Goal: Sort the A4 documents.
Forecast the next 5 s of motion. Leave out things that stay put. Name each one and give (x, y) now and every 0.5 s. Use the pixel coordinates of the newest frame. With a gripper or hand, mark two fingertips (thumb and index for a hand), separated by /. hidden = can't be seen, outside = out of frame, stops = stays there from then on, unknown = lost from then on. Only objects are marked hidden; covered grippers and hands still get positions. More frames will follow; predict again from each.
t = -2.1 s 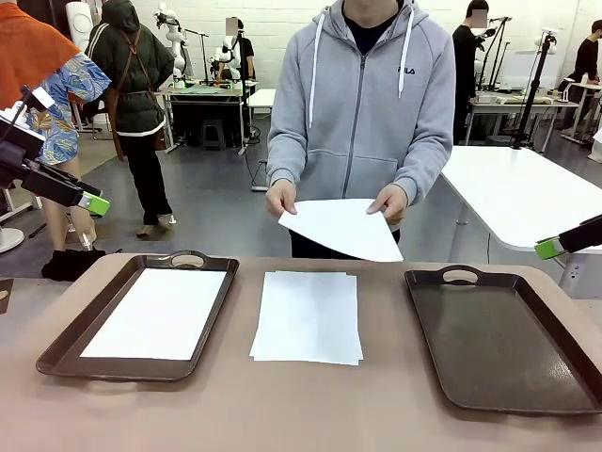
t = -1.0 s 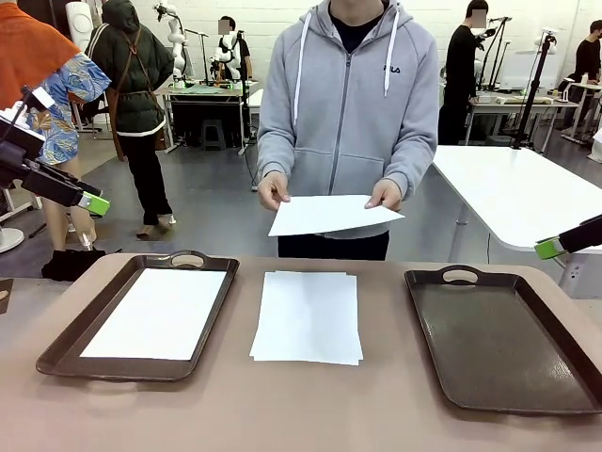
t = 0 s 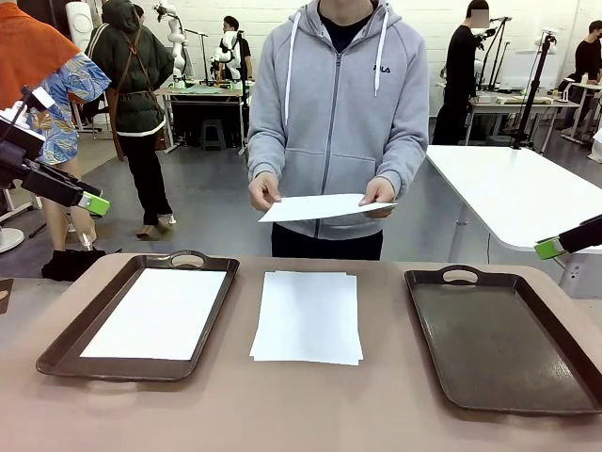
hand on the left: (279, 201)/(271, 209) (220, 229)/(206, 235) (189, 236)/(162, 248) (182, 238)/(150, 252) (178, 241)/(146, 256) (174, 244)/(142, 260) stops
hand on the right: (359, 204)/(375, 208) (363, 202)/(375, 208) (366, 201)/(377, 207) (371, 200)/(382, 206) (369, 202)/(382, 208) (362, 202)/(376, 207) stops
robot's left gripper: (106, 208)/(99, 196) (106, 208)/(99, 196) (106, 208)/(99, 196) (106, 208)/(99, 196) (106, 208)/(99, 196) (106, 208)/(99, 196) (106, 208)/(99, 196) (148, 215)/(136, 220) (203, 189)/(190, 215) (224, 180)/(219, 215) (251, 180)/(247, 217)

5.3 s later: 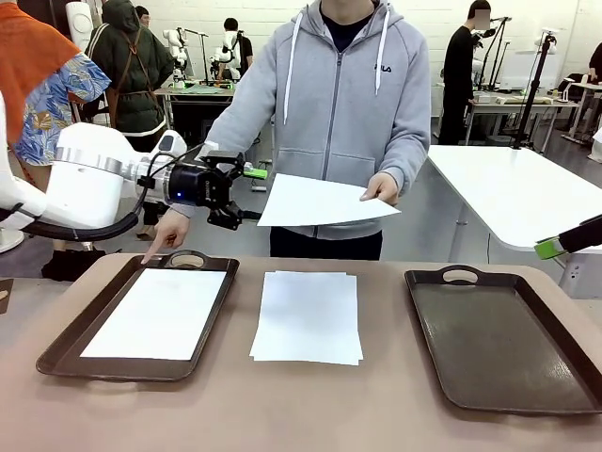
white A4 sheet: (324, 201) (324, 201) (324, 201) (324, 203) (324, 205) (319, 215) (312, 231) (308, 231) (302, 231) (262, 248) (225, 259)
hand on the right: (360, 200)/(376, 203) (361, 200)/(376, 203) (361, 200)/(376, 203) (361, 199)/(376, 203) (360, 198)/(375, 203) (363, 200)/(372, 205) (367, 203)/(366, 208) (378, 234)/(383, 239) (387, 259)/(396, 265) (381, 258)/(391, 264) (380, 258)/(389, 263)
robot's left gripper: (267, 176)/(263, 215) (286, 184)/(281, 224) (295, 186)/(292, 214) (298, 199)/(297, 207) (297, 202)/(297, 203) (296, 201)/(296, 202) (296, 202)/(296, 202) (296, 202)/(296, 202) (296, 202)/(296, 203) (259, 216)/(259, 217) (196, 237)/(196, 238)

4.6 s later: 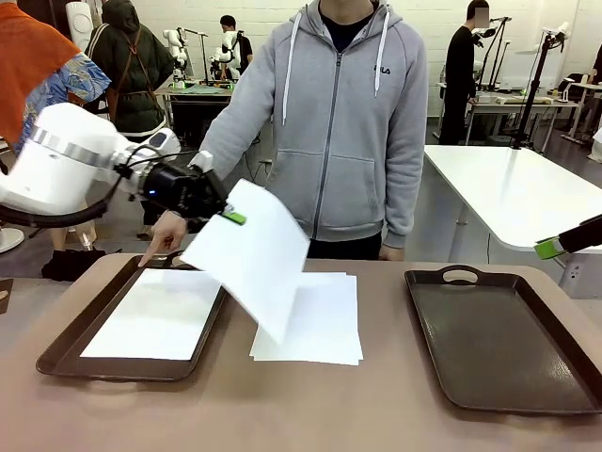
white A4 sheet: (252, 252) (219, 261) (185, 269) (174, 277) (169, 284) (163, 291) (163, 294) (163, 295) (164, 300) (161, 303) (158, 307)
hand on the left: (172, 249)/(139, 266) (173, 246)/(140, 264) (173, 244)/(141, 262) (174, 243)/(142, 260) (175, 242)/(144, 258) (177, 240)/(145, 257) (176, 240)/(148, 255) (175, 241)/(150, 254) (175, 240)/(149, 252) (175, 240)/(148, 251) (170, 238)/(146, 247)
robot's left gripper: (244, 222)/(244, 223) (188, 240)/(188, 240) (177, 243)/(177, 243) (172, 247)/(172, 247) (167, 255)/(167, 255) (150, 266)/(149, 266) (154, 277)/(154, 277) (146, 277)/(146, 277) (147, 284)/(147, 284) (148, 285)/(138, 290) (153, 278)/(127, 289)

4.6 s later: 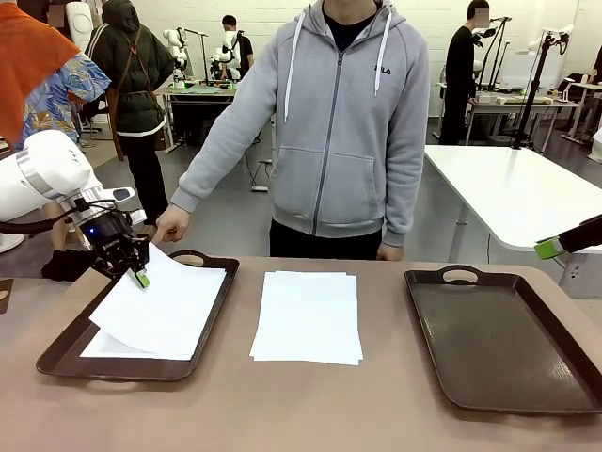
hand on the left: (175, 240)/(148, 250) (169, 238)/(145, 246) (174, 227)/(160, 224) (229, 245)/(217, 245) (262, 255)/(252, 258) stops
robot's left gripper: (149, 284)/(136, 290) (152, 275)/(123, 288) (150, 269)/(117, 282) (155, 266)/(122, 280) (153, 267)/(120, 281) (153, 267)/(120, 281) (150, 244)/(117, 255) (127, 230)/(108, 231) (101, 225)/(83, 225) (114, 212)/(93, 204) (120, 222)/(101, 217)

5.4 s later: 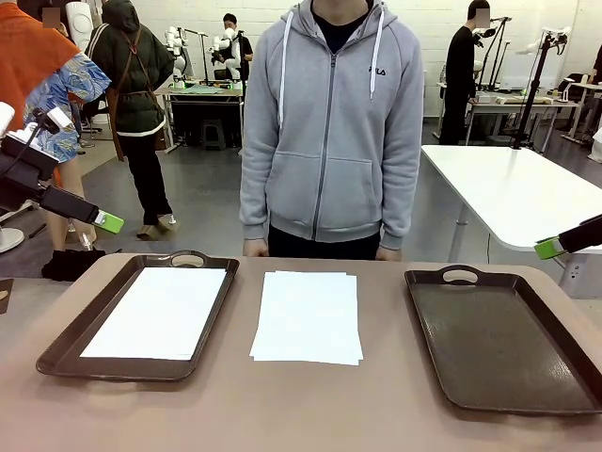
white A4 sheet: (307, 315) (307, 315) (307, 315) (307, 315) (306, 315) (302, 314) (299, 298) (313, 254) (327, 231) (321, 232) (318, 223)
hand on the left: (265, 256)/(255, 261) (265, 256)/(255, 261) (271, 259)/(256, 267) (277, 261)/(258, 272) (279, 264)/(258, 277) (271, 271)/(257, 277) (268, 263)/(258, 265) (276, 233)/(269, 241) (286, 217)/(282, 227) (287, 212)/(278, 219) (282, 206)/(273, 214)
hand on the right: (377, 259)/(386, 264) (379, 259)/(388, 264) (370, 256)/(377, 262) (360, 252)/(367, 260) (352, 251)/(358, 260) (348, 257)/(356, 272) (349, 250)/(353, 270) (358, 227)/(359, 245) (362, 219)/(372, 227) (359, 217)/(373, 221) (356, 210)/(370, 214)

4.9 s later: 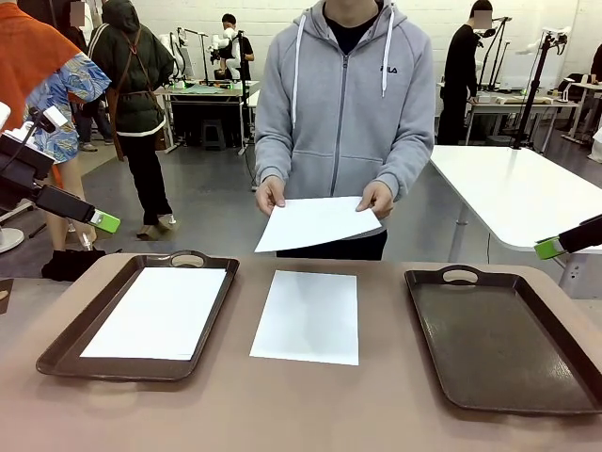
white A4 sheet: (319, 223) (315, 222) (313, 220) (312, 217) (312, 216) (310, 215) (309, 213) (308, 210) stops
hand on the left: (283, 205)/(274, 215) (278, 206)/(268, 214) (275, 207)/(265, 213) (275, 206)/(263, 212) (275, 206)/(263, 212) (272, 206)/(261, 209) (273, 204)/(260, 205) (275, 202)/(262, 204) (272, 202)/(259, 204) stops
hand on the right: (357, 210)/(372, 215) (352, 209)/(366, 214) (347, 208)/(362, 212) (346, 206)/(361, 211) (346, 206)/(361, 211) (386, 227)/(402, 234) (448, 260)/(473, 272) (481, 278)/(516, 293) (478, 274)/(514, 290) (475, 271)/(511, 286) (473, 268)/(509, 280)

